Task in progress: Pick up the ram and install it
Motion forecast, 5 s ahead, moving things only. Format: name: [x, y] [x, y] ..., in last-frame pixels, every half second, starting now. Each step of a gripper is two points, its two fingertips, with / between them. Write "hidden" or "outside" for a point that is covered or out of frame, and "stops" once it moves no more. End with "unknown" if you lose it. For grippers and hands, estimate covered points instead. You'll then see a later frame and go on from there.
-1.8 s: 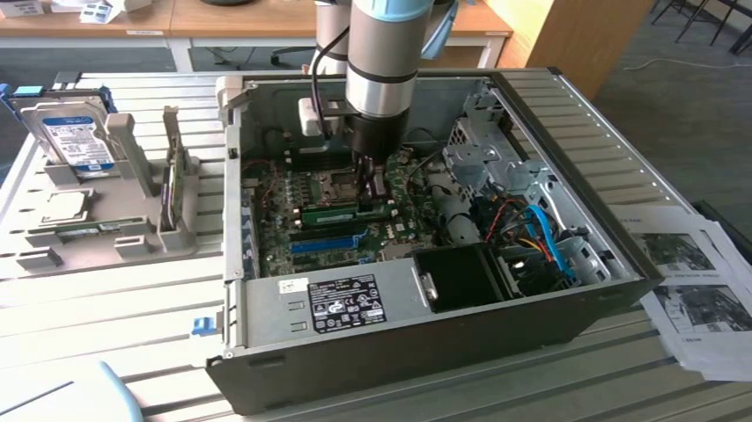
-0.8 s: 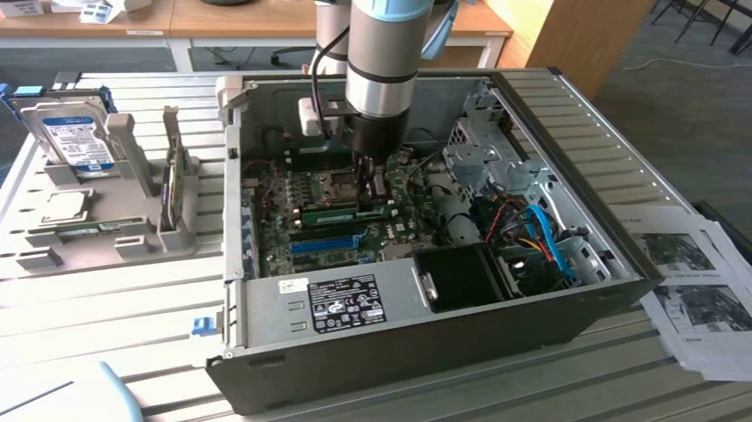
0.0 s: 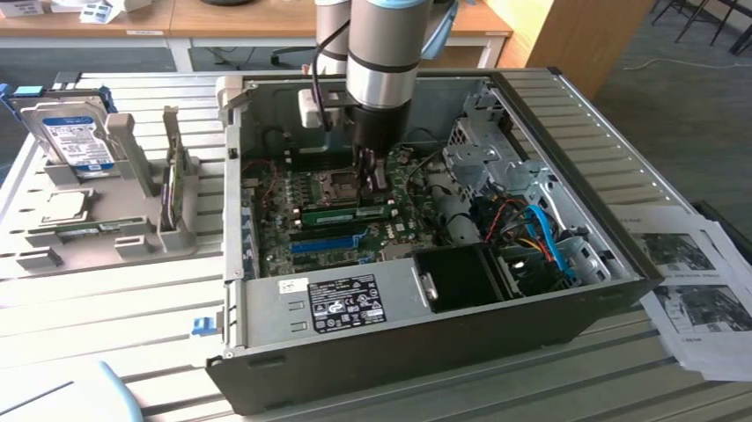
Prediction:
black robot gripper: [367, 205]/[367, 199] [367, 201]/[367, 195] [368, 196]/[368, 190] [369, 188]/[369, 183] [370, 182]/[370, 176] [371, 175]/[371, 170] [372, 169]/[372, 164] [373, 163]/[373, 157] [374, 157]/[374, 151] [374, 152]/[374, 146] [375, 147]/[375, 141]

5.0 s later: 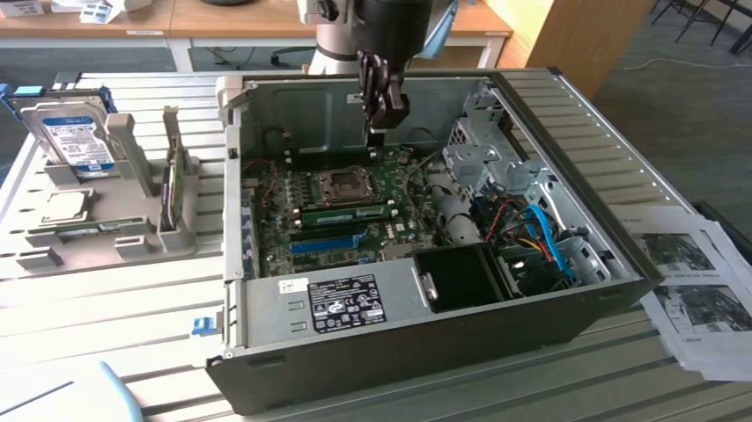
black robot gripper: [375, 147]/[375, 141] [375, 146]/[375, 140] [375, 146]/[375, 140] [375, 146]/[375, 140] [375, 145]/[375, 140] [375, 145]/[375, 140] [375, 145]/[375, 140] [377, 145]/[377, 140] [382, 145]/[382, 139] [389, 145]/[389, 139] [396, 144]/[396, 138]

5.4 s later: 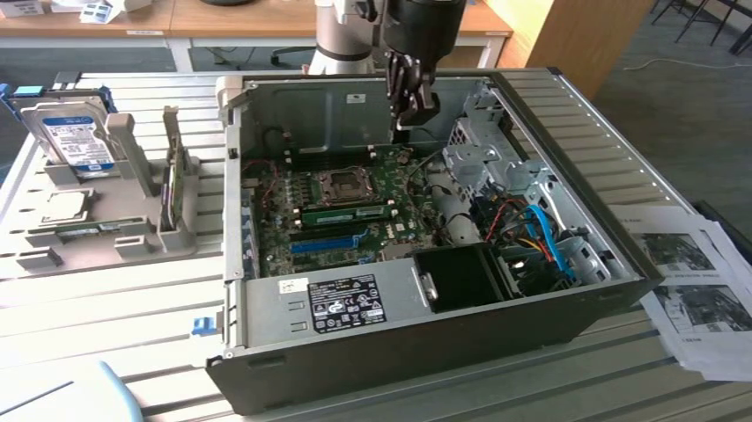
black robot gripper: [401, 144]/[401, 138] [401, 144]/[401, 138] [401, 145]/[401, 139] [401, 147]/[401, 141] [400, 148]/[400, 143] [400, 150]/[400, 145] [399, 152]/[399, 146] [398, 154]/[398, 148] stops

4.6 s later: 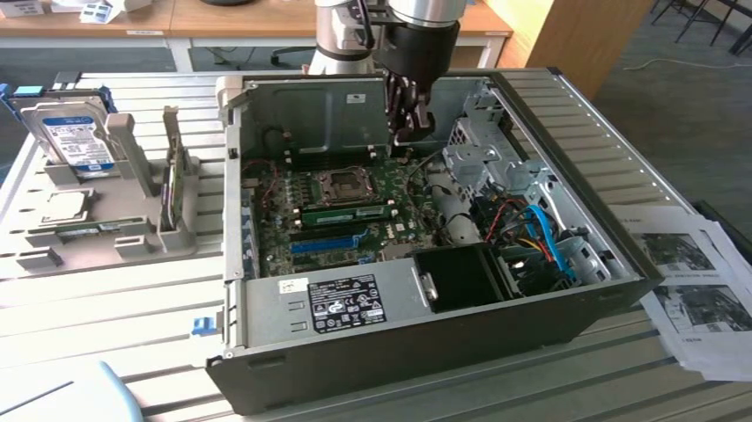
black robot gripper: [398, 158]/[398, 152] [397, 160]/[397, 154] [397, 162]/[397, 157] [397, 165]/[397, 159] [396, 168]/[396, 162] [395, 171]/[395, 165] [395, 174]/[395, 168] [394, 177]/[394, 171] [394, 181]/[394, 175] [393, 183]/[393, 178] [392, 186]/[392, 181]

